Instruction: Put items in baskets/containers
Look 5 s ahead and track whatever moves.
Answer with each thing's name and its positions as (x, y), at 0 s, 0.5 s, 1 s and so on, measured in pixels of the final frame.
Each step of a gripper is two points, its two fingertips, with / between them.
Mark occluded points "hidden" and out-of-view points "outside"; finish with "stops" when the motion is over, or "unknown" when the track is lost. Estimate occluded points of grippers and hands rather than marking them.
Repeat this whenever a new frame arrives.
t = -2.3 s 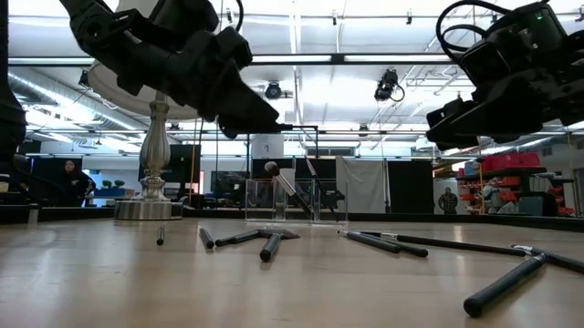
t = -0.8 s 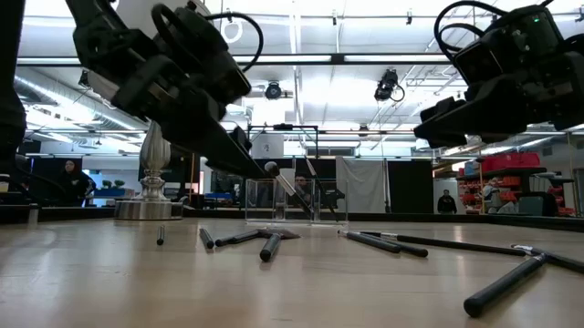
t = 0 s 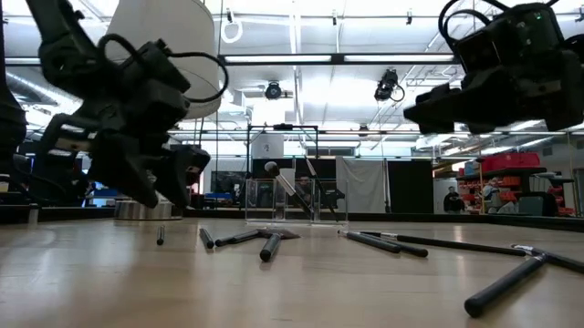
thin black makeup brush: (161, 235) (161, 235) (161, 235) (173, 234) (203, 230) (234, 226) (254, 230) (261, 231) (261, 231) (265, 230) (272, 230)
slim black brush with silver ferrule: (206, 238) (206, 238) (206, 238) (224, 237) (270, 234) (316, 231) stops
black-handled makeup brush: (240, 238) (240, 238) (240, 238) (252, 237) (283, 235) (314, 233) stops
fine-tipped black makeup brush: (252, 236) (252, 236) (252, 236) (264, 236) (294, 235) (324, 235) stops
black fan makeup brush: (273, 244) (273, 244) (273, 244) (287, 244) (322, 244) (357, 244) stops
robot's left gripper: (184, 206)/(155, 204) (181, 206)/(155, 208) (182, 205)/(154, 206) (178, 241)/(152, 242) (167, 245)/(164, 244) (215, 226)/(214, 225) (246, 223)/(245, 222) (251, 222)/(251, 221) (255, 217)/(247, 213) (247, 232)/(237, 234) (241, 251)/(240, 251)
robot's right gripper: (422, 108)/(404, 112) (415, 89)/(399, 93) (407, 94)/(393, 98) (407, 94)/(393, 98) (407, 93)/(393, 95) (331, 121)/(327, 126) (283, 206)/(282, 208) (273, 204)/(271, 208) (273, 207)/(273, 210) (273, 206)/(273, 210) (270, 225)/(272, 225)

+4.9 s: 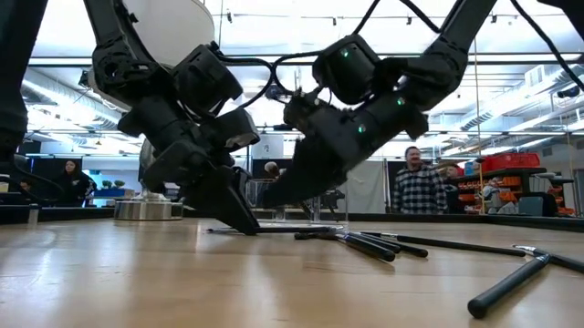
thin black makeup brush: (272, 230) (272, 230) (284, 221) (283, 215) (285, 183) (290, 146) (300, 104) (303, 74) (300, 74) (296, 82) (283, 112)
robot's left gripper: (242, 250)/(238, 252) (249, 240)/(249, 240) (271, 221)/(270, 222) (270, 220)/(269, 221) (278, 176)/(275, 181) (260, 83)/(262, 87) (259, 72)/(264, 69) (296, 68)/(298, 61) (300, 62)/(301, 57) (299, 68)/(300, 66) (282, 91)/(283, 90)
robot's right gripper: (264, 208)/(265, 210) (277, 229)/(279, 230) (280, 231)/(279, 233) (281, 234)/(281, 234) (283, 229)/(283, 230) (320, 133)/(320, 133) (350, 74)/(350, 75) (301, 85)/(300, 86) (299, 84)/(299, 84) (300, 99)/(297, 106) (305, 149)/(305, 152)

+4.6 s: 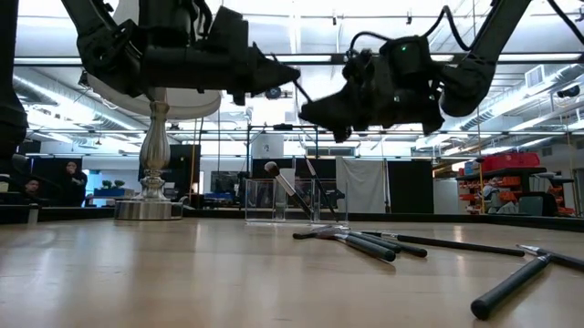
thin black makeup brush: (296, 84) (280, 120) (265, 133) (253, 149) (255, 185) stops
robot's left gripper: (298, 76)/(299, 75) (277, 93)/(278, 92) (260, 105)/(261, 104) (256, 131)/(257, 131) (255, 138)/(263, 138) (283, 91)/(289, 87) (293, 101)/(297, 95) (303, 186)/(312, 185) (322, 196)/(333, 198) (320, 221)/(331, 224) (320, 247)/(324, 248)
robot's right gripper: (302, 111)/(298, 118) (305, 150)/(305, 152) (307, 158)/(308, 160) (307, 158)/(308, 159) (307, 157)/(308, 159) (303, 147)/(303, 149) (334, 131)/(328, 138) (364, 166)/(360, 171) (378, 177)/(374, 182) stops

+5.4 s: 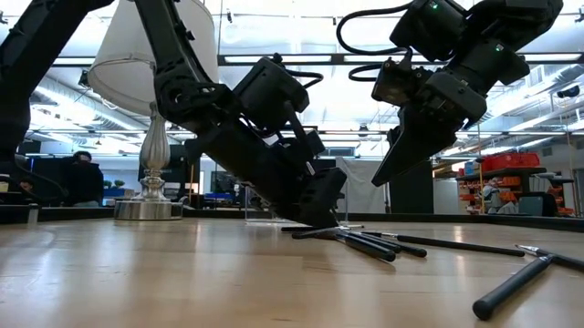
slim black brush with silver ferrule: (322, 228) (319, 228) (318, 228) (319, 224) (320, 221) (321, 218) (321, 218) (321, 219) (320, 220) (320, 221) (341, 174)
robot's left gripper: (317, 253)/(319, 254) (319, 245)/(320, 245) (323, 238)/(324, 238) (325, 236)/(326, 236) (331, 228)/(332, 228) (335, 215)/(336, 215) (333, 217)/(334, 218) (333, 216)/(334, 217) (335, 218)/(337, 219) (333, 213)/(338, 215) (303, 133)/(310, 135)
robot's right gripper: (381, 180)/(376, 183) (379, 195)/(371, 188) (358, 216)/(352, 209) (356, 232)/(350, 225) (360, 235)/(355, 231) (360, 236)/(356, 232) (360, 232)/(354, 228) (358, 224)/(353, 220) (358, 223)/(357, 223) (359, 225)/(359, 225) (367, 164)/(366, 163)

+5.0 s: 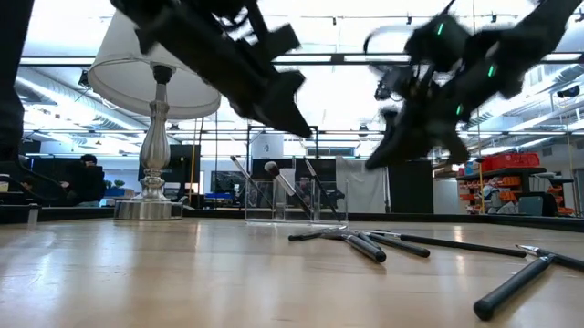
slim black brush with silver ferrule: (341, 174) (362, 136) (356, 149) (344, 169) (332, 188) stops
black-handled makeup brush: (317, 233) (317, 233) (317, 233) (317, 233) (317, 233) (317, 233) (317, 233) (316, 233) (314, 233) (310, 232) (301, 232)
robot's left gripper: (303, 133)/(310, 135) (257, 149)/(261, 155) (244, 170)/(248, 176) (244, 170)/(248, 176) (245, 172)/(249, 178) (287, 157)/(295, 154) (313, 199)/(325, 195) (314, 199)/(327, 199) (307, 217)/(320, 218) (304, 229)/(316, 231) (290, 238)/(301, 243)
robot's right gripper: (367, 164)/(366, 163) (383, 123)/(383, 122) (364, 140)/(363, 140) (353, 151)/(350, 148) (351, 141)/(345, 134) (389, 167)/(387, 163) (397, 191)/(396, 191) (378, 82)/(376, 83) (374, 111)/(365, 114) stops

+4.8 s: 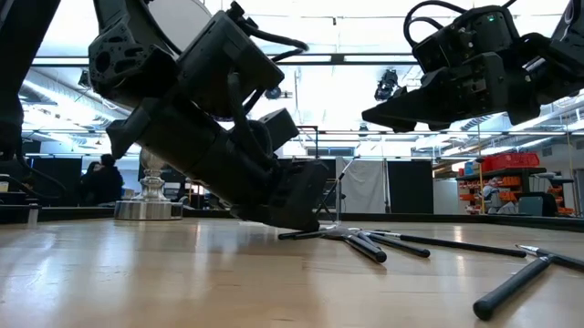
black-handled makeup brush: (308, 232) (290, 231) (289, 231) (294, 232) (294, 232) (292, 230) (299, 210) (299, 208) (297, 210) (297, 208) (297, 200)
robot's left gripper: (291, 242)/(303, 246) (283, 248)/(293, 254) (284, 251)/(292, 257) (291, 254)/(293, 255) (295, 241)/(296, 241) (298, 229)/(299, 230) (305, 207)/(307, 208) (307, 205)/(308, 206) (307, 208)/(308, 208) (307, 213)/(308, 214) (297, 209)/(305, 215)
robot's right gripper: (377, 111)/(363, 117) (378, 115)/(364, 120) (378, 115)/(364, 120) (350, 174)/(338, 171) (331, 220)/(322, 217) (332, 224)/(323, 221) (329, 232)/(322, 229) (329, 228)/(321, 225) (328, 220)/(320, 217) (327, 223)/(326, 222) (328, 210)/(327, 210)

